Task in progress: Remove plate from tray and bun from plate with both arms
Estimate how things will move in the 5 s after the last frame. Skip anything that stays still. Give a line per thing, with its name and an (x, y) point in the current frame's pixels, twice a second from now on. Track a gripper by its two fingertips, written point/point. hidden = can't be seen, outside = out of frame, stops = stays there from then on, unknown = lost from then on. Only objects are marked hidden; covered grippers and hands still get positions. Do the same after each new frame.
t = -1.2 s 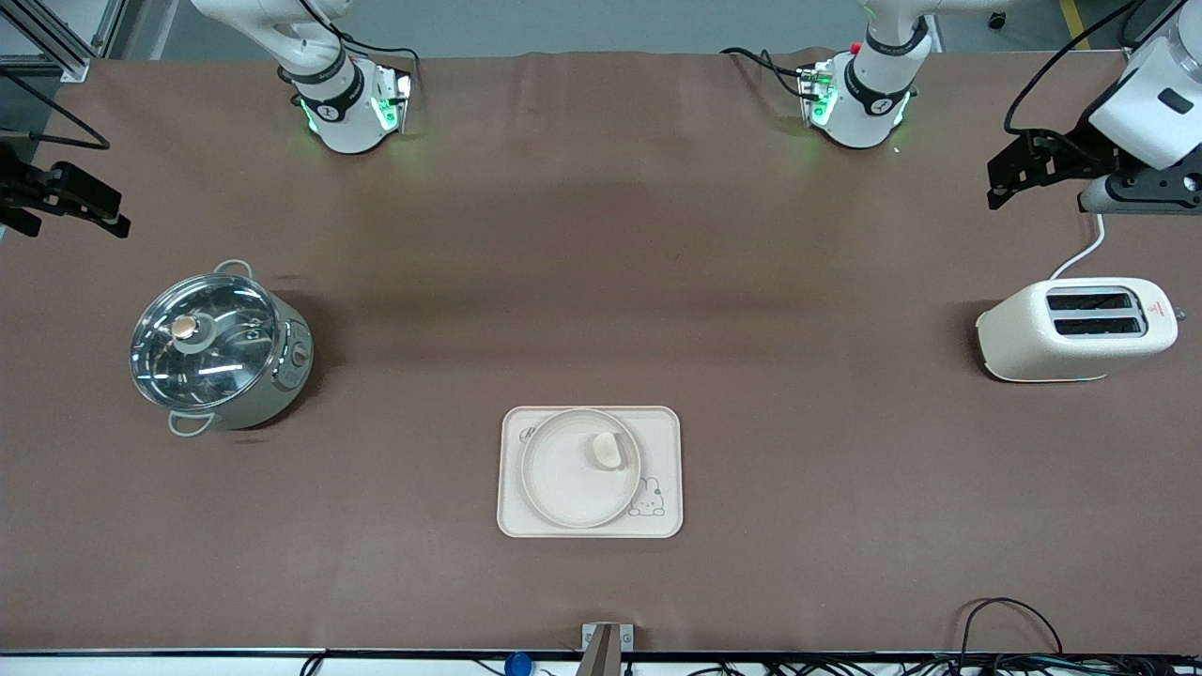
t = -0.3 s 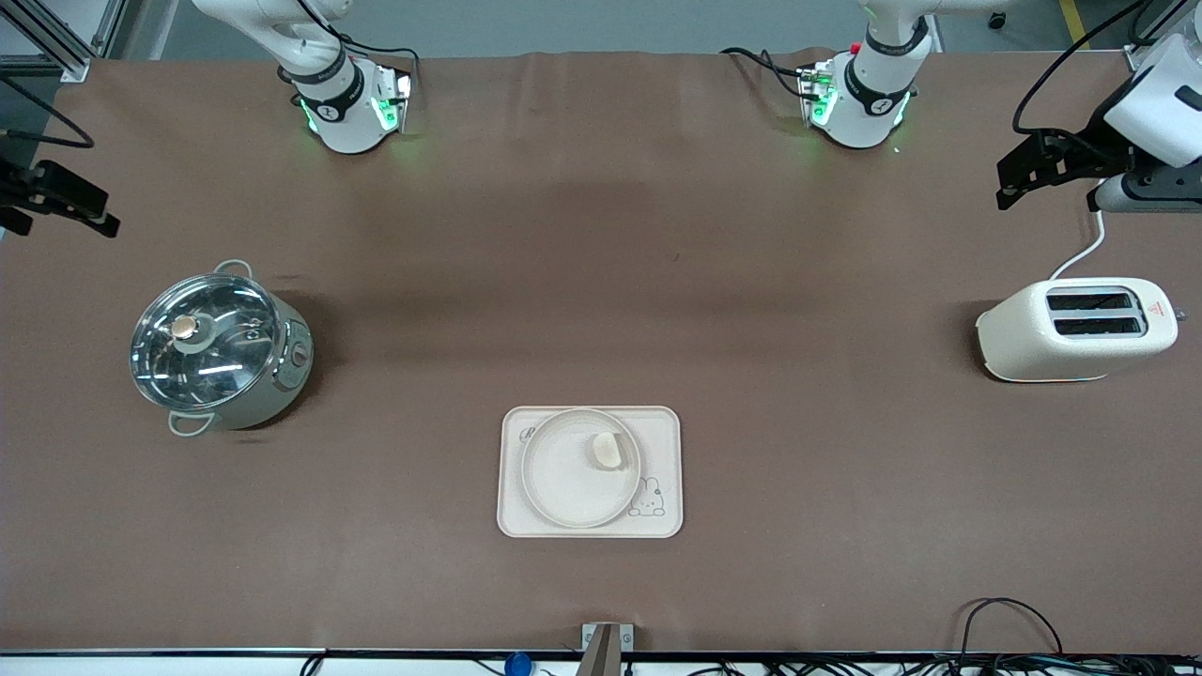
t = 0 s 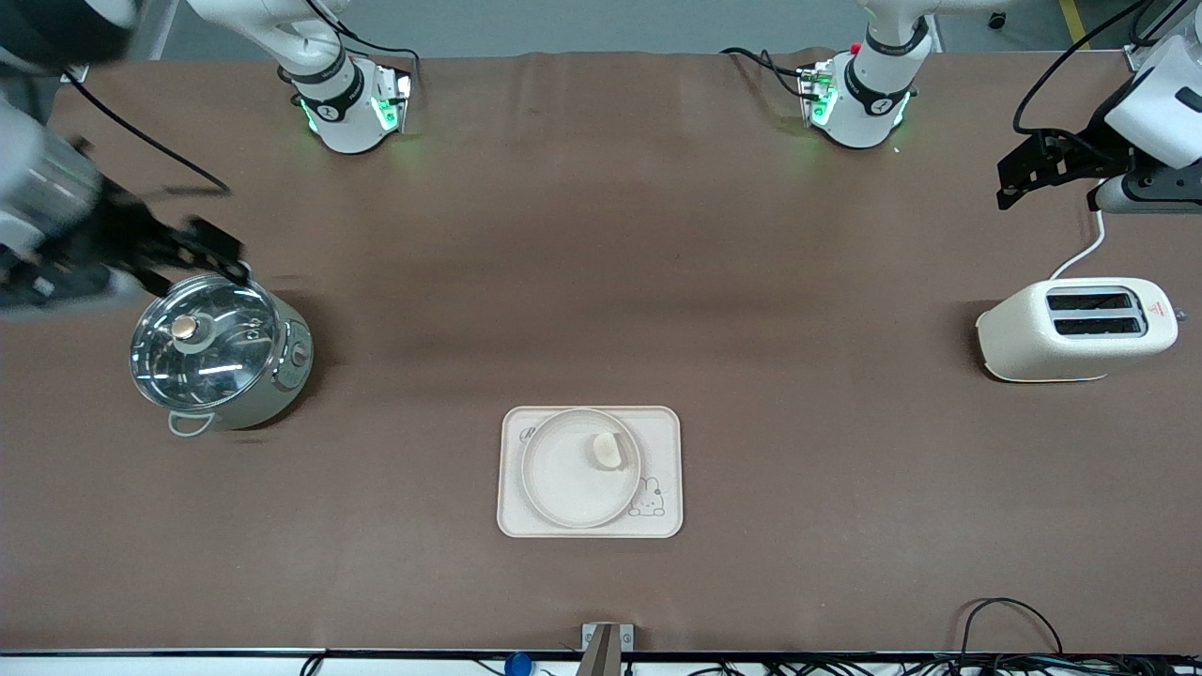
round cream plate: (580, 468) (580, 468) (580, 468) (580, 471) (586, 445) (603, 370) (613, 324) stops
small white bun: (607, 451) (607, 451) (607, 451) (606, 451) (612, 422) (630, 349) (639, 305) (639, 310) hidden hidden hidden
robot's left gripper: (1003, 203)/(1087, 205) (1001, 204)/(1083, 205) (999, 208)/(1081, 209) (998, 208)/(1081, 209) (999, 209)/(1081, 210) (998, 210)/(1080, 210) (991, 215)/(1071, 216) (888, 260)/(962, 256) (739, 305)/(802, 290) (629, 324)/(685, 314) (608, 326)/(655, 319)
robot's right gripper: (166, 288)/(238, 277) (388, 394)/(445, 397) (484, 437)/(531, 448) (517, 460)/(535, 465) (527, 456)/(529, 457) (560, 345)/(562, 345) (560, 326)/(565, 326) (503, 323)/(546, 328) (294, 325)/(350, 330) (173, 252)/(243, 255) (106, 181)/(180, 190)

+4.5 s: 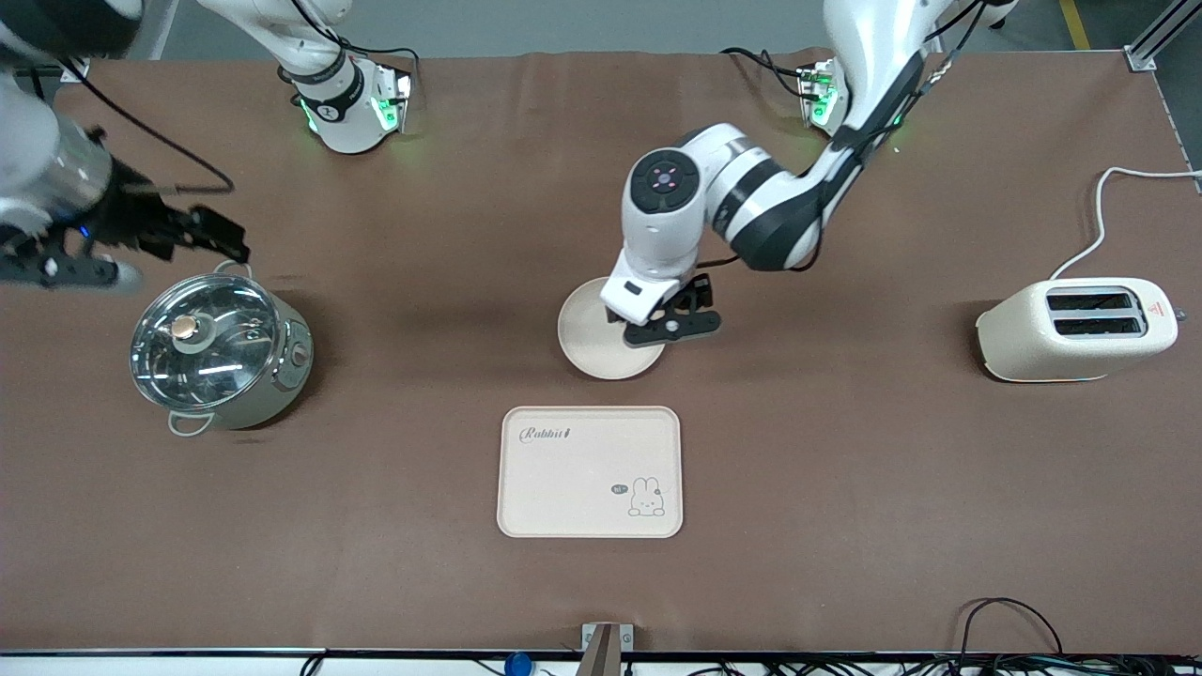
robot's left gripper: (631, 323)/(687, 313) (608, 326)/(656, 319) (612, 324)/(650, 318) (615, 320)/(640, 316) (635, 342)/(654, 338) (768, 403)/(788, 394) (815, 415)/(834, 403) (816, 420)/(848, 398) (833, 435)/(879, 403) (909, 383)/(975, 358) (977, 307)/(1057, 295)
robot's right gripper: (176, 256)/(245, 260) (109, 183)/(184, 191) (21, 144)/(100, 152) (33, 153)/(112, 160) (43, 154)/(125, 161) (54, 159)/(136, 164) (59, 152)/(141, 157) (55, 152)/(138, 157) (64, 155)/(147, 158) (133, 204)/(212, 200) (191, 263)/(262, 264)

